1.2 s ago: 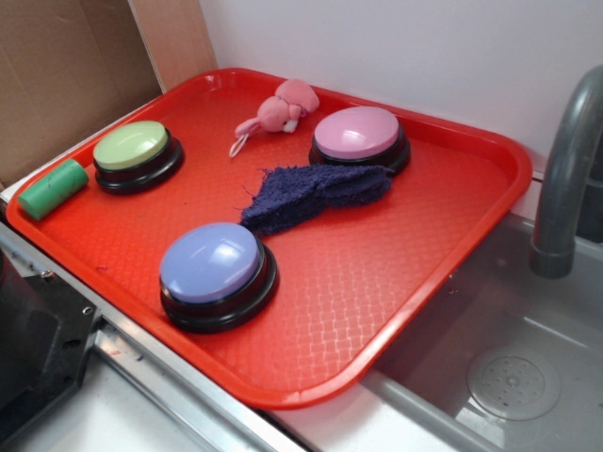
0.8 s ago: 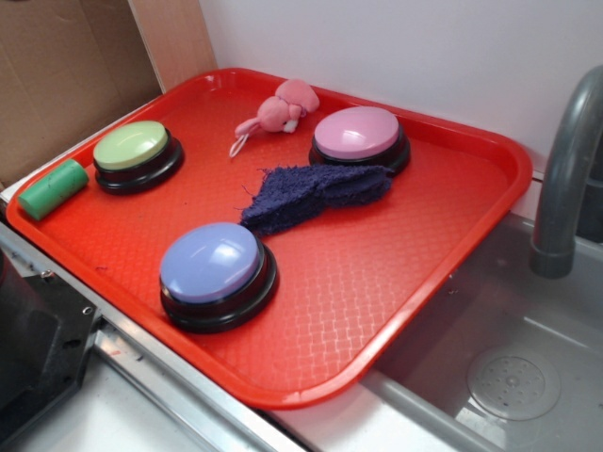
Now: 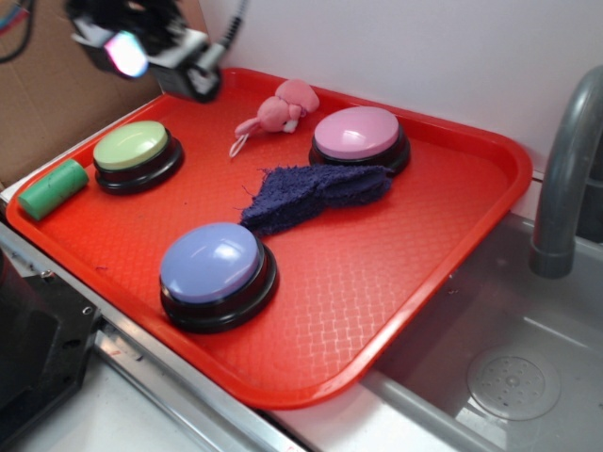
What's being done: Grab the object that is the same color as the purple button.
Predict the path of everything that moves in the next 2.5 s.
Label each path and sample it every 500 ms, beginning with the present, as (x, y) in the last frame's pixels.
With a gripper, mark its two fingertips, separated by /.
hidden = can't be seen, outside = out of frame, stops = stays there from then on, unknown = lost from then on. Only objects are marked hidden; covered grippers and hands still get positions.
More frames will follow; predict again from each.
dark blue-purple cloth: (310, 195) (311, 195) (312, 196) (303, 179) (288, 150) (273, 122)
robot's right gripper: (141, 74)/(199, 88) (238, 160)/(298, 173) (263, 207)/(322, 220) (268, 209)/(309, 217) (262, 208)/(292, 216) (237, 136)/(262, 144)

